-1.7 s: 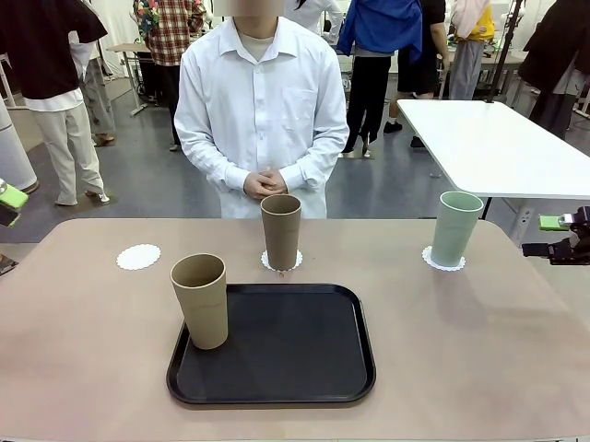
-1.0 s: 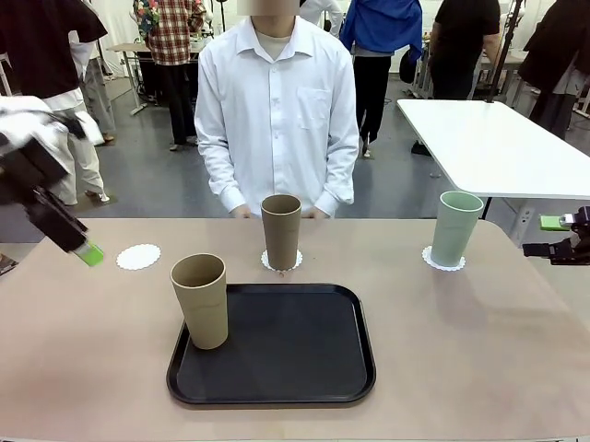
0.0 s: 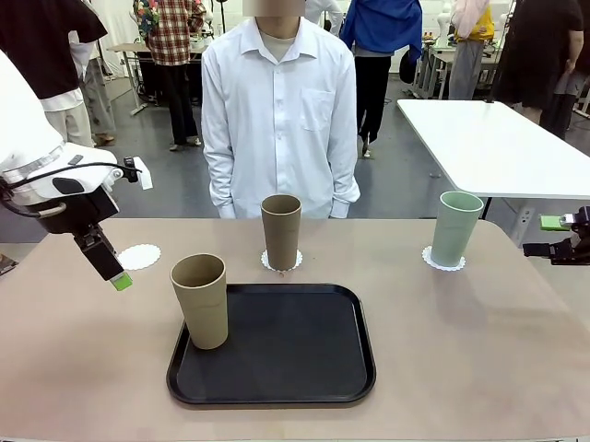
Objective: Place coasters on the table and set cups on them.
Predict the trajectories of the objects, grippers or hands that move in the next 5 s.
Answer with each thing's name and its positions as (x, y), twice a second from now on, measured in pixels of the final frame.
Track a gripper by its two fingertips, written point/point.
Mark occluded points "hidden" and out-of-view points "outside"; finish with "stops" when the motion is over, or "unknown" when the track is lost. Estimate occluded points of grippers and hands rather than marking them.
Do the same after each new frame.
robot's left gripper: (126, 285)/(112, 257) (132, 282)/(125, 259) (143, 266)/(159, 247) (150, 285)/(172, 264) (146, 268)/(164, 246) (147, 270)/(165, 248) (147, 281)/(166, 256) (153, 306)/(173, 276) (167, 317)/(190, 289) (176, 316)/(199, 289) (179, 316)/(205, 290)

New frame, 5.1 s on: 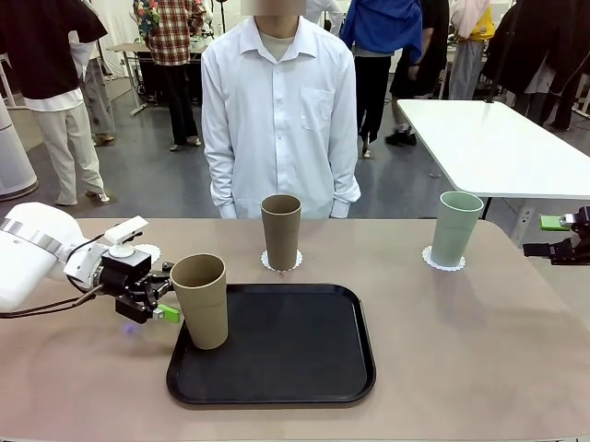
tan plastic cup: (202, 300) (202, 301) (202, 305) (203, 307) (205, 306) (182, 244) (169, 197) (162, 195) (124, 174) (99, 162) (98, 167)
robot's left gripper: (181, 317)/(206, 290) (190, 329)/(217, 302) (194, 339)/(223, 312) (211, 341)/(231, 322) (206, 342)/(232, 317) (185, 280)/(208, 259) (176, 235)/(197, 217) (175, 235)/(195, 217) (133, 200)/(145, 188) (117, 184)/(125, 174) (115, 188)/(121, 179)

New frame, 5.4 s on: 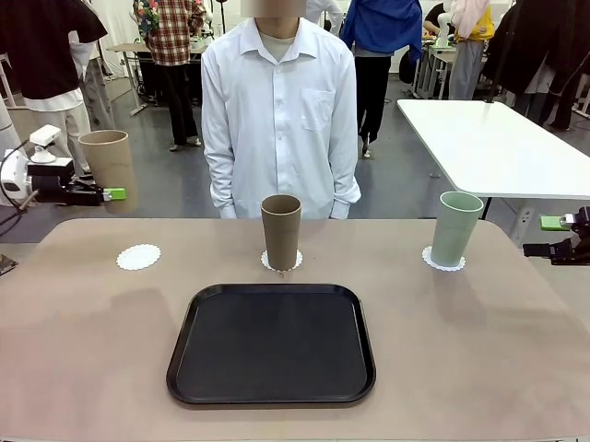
tan plastic cup: (111, 171) (116, 175) (120, 187) (122, 215) (128, 219) (129, 221) (129, 223) (126, 226) stops
robot's left gripper: (128, 194)/(134, 181) (134, 199)/(140, 185) (136, 213)/(145, 199) (136, 239)/(148, 222) (142, 244)/(153, 227) (143, 244)/(153, 229) (143, 245)/(153, 230) (139, 248)/(150, 233) (137, 251)/(151, 233) (135, 254)/(150, 235) (131, 256)/(147, 237)

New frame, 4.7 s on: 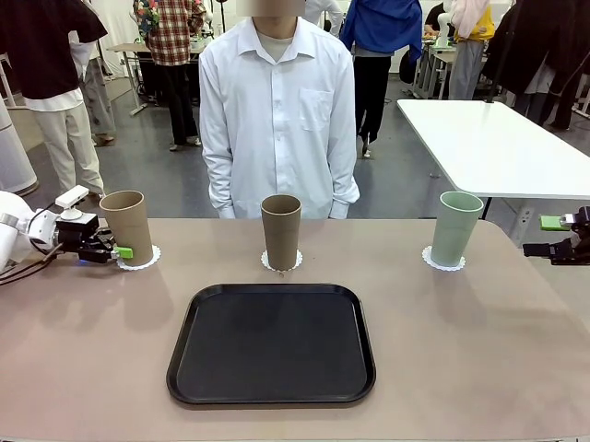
robot's left gripper: (134, 254)/(149, 235) (129, 258)/(145, 239) (112, 258)/(128, 238) (80, 241)/(88, 224) (37, 246)/(40, 230) (38, 230)/(40, 208) (38, 230)/(38, 206) (39, 230)/(39, 207) (27, 237)/(21, 222) outside outside

